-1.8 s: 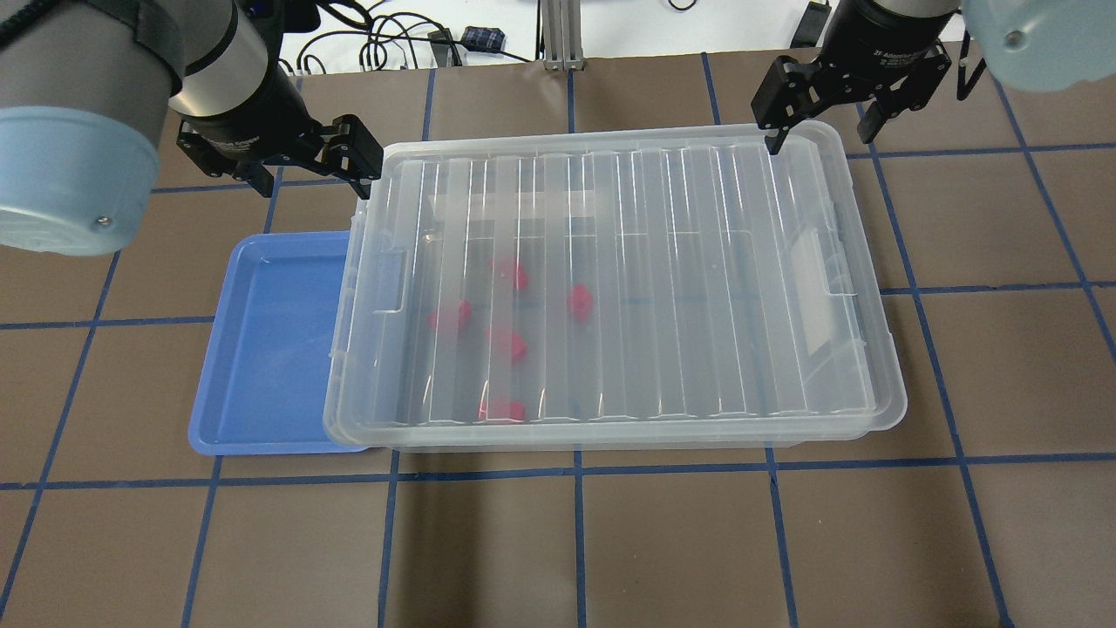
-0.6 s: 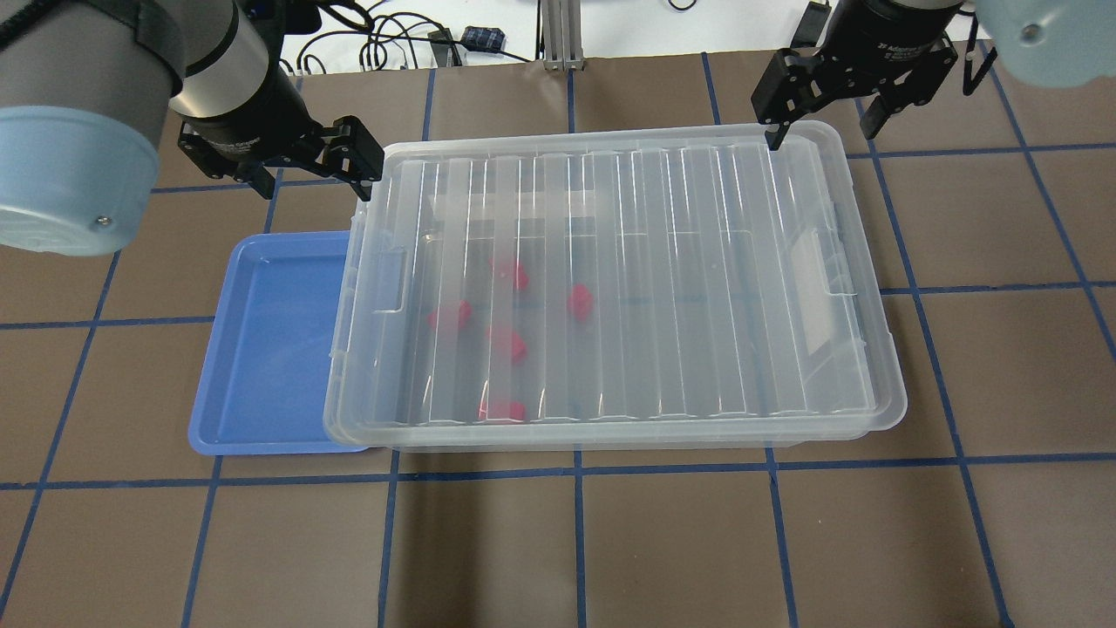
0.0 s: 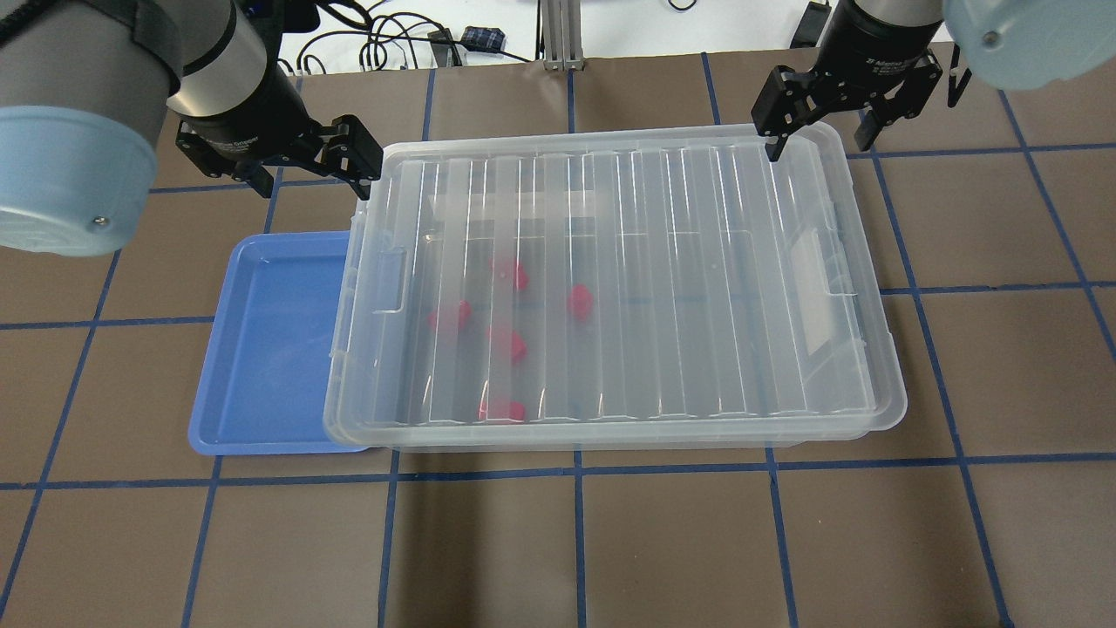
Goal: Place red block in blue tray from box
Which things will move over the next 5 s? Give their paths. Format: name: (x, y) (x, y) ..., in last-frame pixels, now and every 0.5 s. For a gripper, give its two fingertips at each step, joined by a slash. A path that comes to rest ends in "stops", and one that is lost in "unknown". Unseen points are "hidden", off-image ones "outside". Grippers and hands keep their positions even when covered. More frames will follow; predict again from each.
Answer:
clear plastic lid: (614, 281) (614, 281) (614, 281) (614, 281) (621, 281) (636, 283) (657, 281) (681, 280) (715, 279) (751, 279) (771, 279)
robot's left gripper: (274, 190)/(363, 191) (273, 190)/(362, 191) (273, 189)/(361, 191) (273, 190)/(361, 191) (272, 190)/(361, 191) (272, 190)/(361, 191) (273, 189)/(361, 191) (272, 188)/(361, 189) (266, 188)/(356, 190) (273, 196)/(362, 197) (290, 207)/(377, 209)
robot's right gripper: (779, 155)/(861, 145) (830, 180)/(909, 173) (843, 212)/(917, 204) (839, 230)/(911, 221) (854, 234)/(927, 227) (870, 243)/(942, 237) (893, 244)/(967, 235) (927, 247)/(1001, 237) (956, 251)/(1030, 241) (989, 256)/(1064, 245) (1010, 258)/(1085, 247)

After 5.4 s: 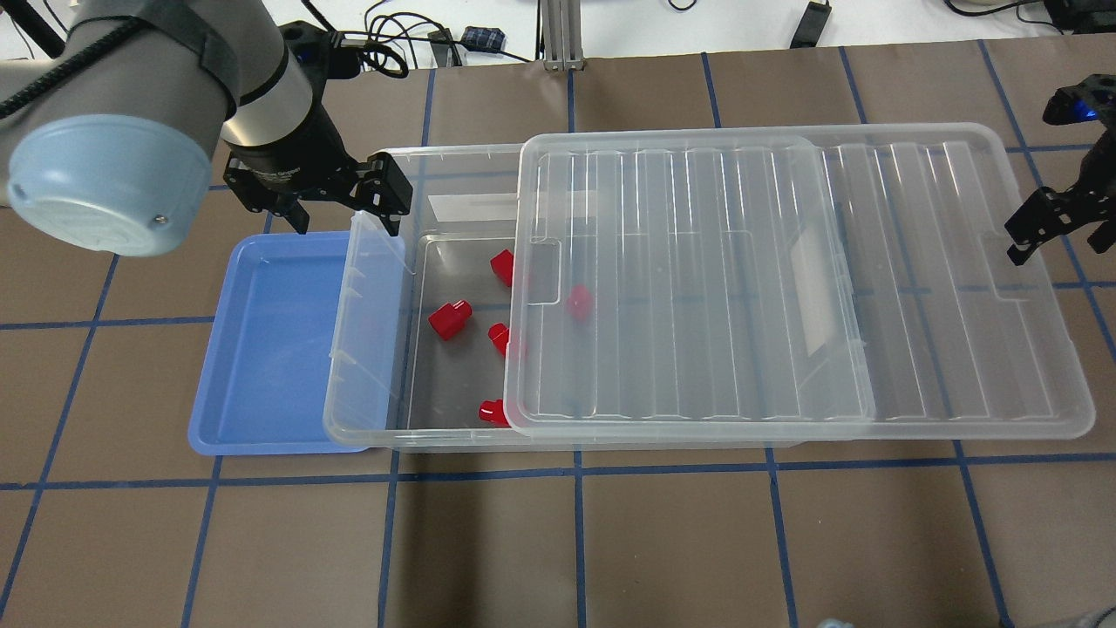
clear plastic lid: (779, 279) (782, 279) (785, 279) (785, 279) (785, 279) (785, 279) (785, 279) (790, 279) (798, 279) stops
robot's left gripper: (323, 234)/(404, 235) (376, 244)/(452, 244) (407, 257)/(478, 259) (422, 269)/(490, 271) (427, 277)/(493, 280) (433, 281)/(498, 284) (439, 294)/(501, 297) (441, 300)/(501, 307) (442, 299)/(499, 314) (439, 296)/(490, 320) (436, 294)/(480, 328)
robot's right gripper: (1019, 257)/(1095, 246) (1027, 256)/(1105, 244) (1032, 251)/(1110, 239) (1029, 205)/(1111, 193) (939, 164)/(1028, 157) (898, 158)/(989, 150) (895, 156)/(985, 148) (888, 147)/(980, 141) (862, 152)/(955, 150) (805, 172)/(898, 168) (786, 177)/(874, 166)

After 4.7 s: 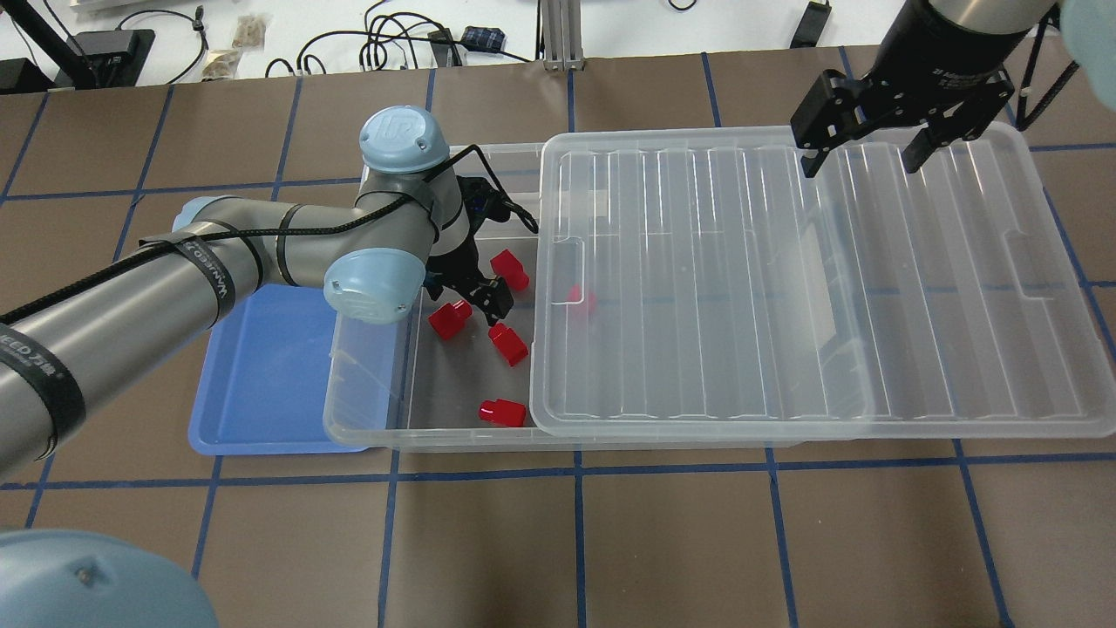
red block: (450, 318) (450, 318) (451, 319) (452, 321) (453, 321) (453, 299) (444, 289) (430, 284) (380, 275) (309, 265) (291, 286)
robot's left gripper: (436, 295)/(484, 324) (439, 294)/(478, 329) (440, 298)/(477, 332) (451, 314)/(467, 328) (453, 313)/(466, 323) (452, 294)/(468, 302) (444, 272)/(463, 278) (425, 275)/(446, 280) (380, 267)/(403, 271) (300, 256)/(322, 258) (286, 276)/(306, 278)
robot's right gripper: (789, 182)/(880, 175) (788, 173)/(876, 161) (788, 165)/(876, 153) (788, 162)/(876, 150) (787, 158)/(875, 147) stops

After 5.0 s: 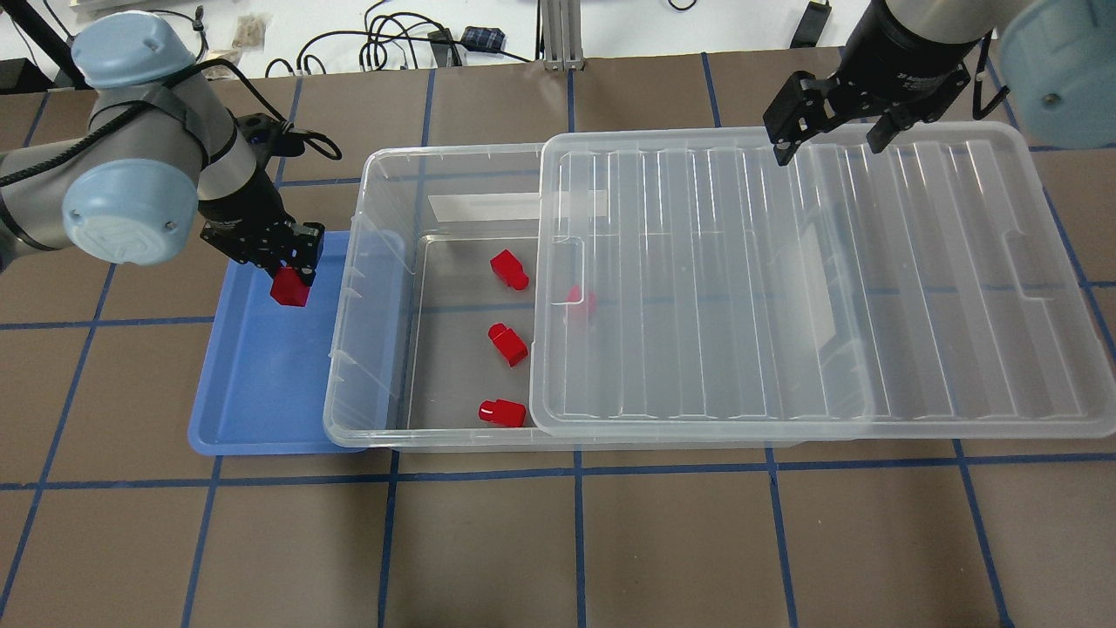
red block: (291, 286) (290, 297) (308, 277) (304, 267) stops
robot's left gripper: (286, 277)/(306, 278) (285, 292)/(303, 292) (256, 275)/(315, 277) (230, 234)/(299, 237) (235, 194)/(318, 196) (269, 203)/(358, 205) (264, 216)/(356, 219) (271, 222)/(363, 225) stops

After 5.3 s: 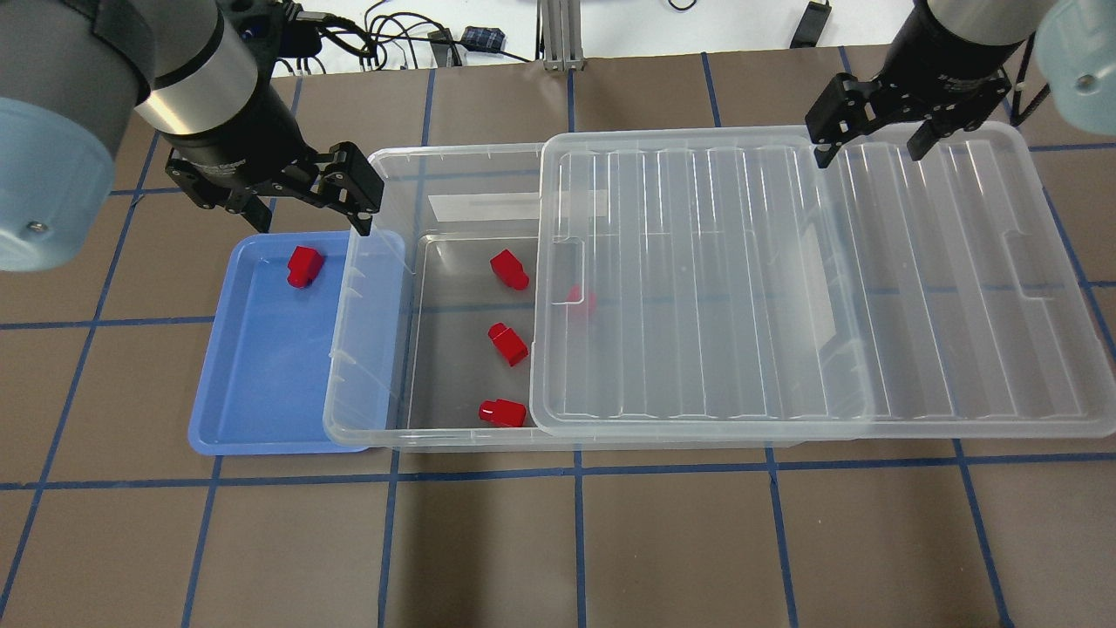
clear plastic lid: (802, 279) (802, 279) (802, 279) (802, 279) (800, 279) (799, 279) (794, 279) (772, 278) (739, 276) (710, 276) (689, 277)
robot's left gripper: (273, 224)/(364, 227) (271, 221)/(363, 223) (270, 219)/(363, 221) (272, 221)/(365, 223) (263, 214)/(359, 216) (271, 215)/(364, 217) (265, 212)/(358, 212) (271, 214)/(363, 215) (267, 212)/(359, 213) (262, 208)/(354, 209) (251, 210)/(343, 209)
robot's right gripper: (821, 160)/(907, 153) (917, 164)/(1007, 164) (1042, 216)/outside (1097, 257)/outside (1095, 270)/outside (1081, 280)/outside (1070, 280)/outside (1047, 278)/outside (1011, 266)/(1088, 268) (983, 260)/(1061, 262) (951, 257)/(1028, 260)

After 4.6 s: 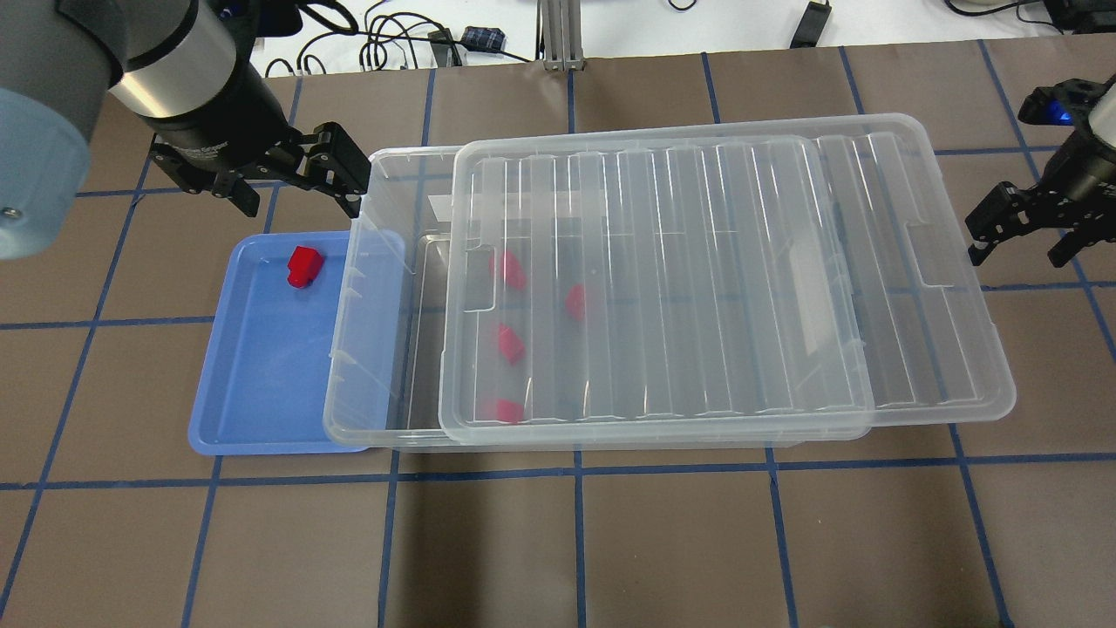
clear plastic lid: (704, 276) (685, 277) (666, 279) (646, 281) stops
robot's left gripper: (260, 208)/(353, 209) (250, 210)/(342, 209) (246, 215)/(338, 213) (246, 214)/(338, 212) (248, 212)/(340, 210) (250, 214)/(341, 212) (238, 203)/(331, 200) stops
robot's right gripper: (976, 259)/(1054, 261) (947, 258)/(1024, 262) (929, 272)/(1004, 277) (914, 269)/(988, 275) (903, 262)/(978, 268) (917, 235)/(995, 240) (900, 155)/(987, 153) (792, 171)/(882, 165) (783, 193)/(873, 188) (783, 169)/(875, 163) (779, 164)/(870, 158)

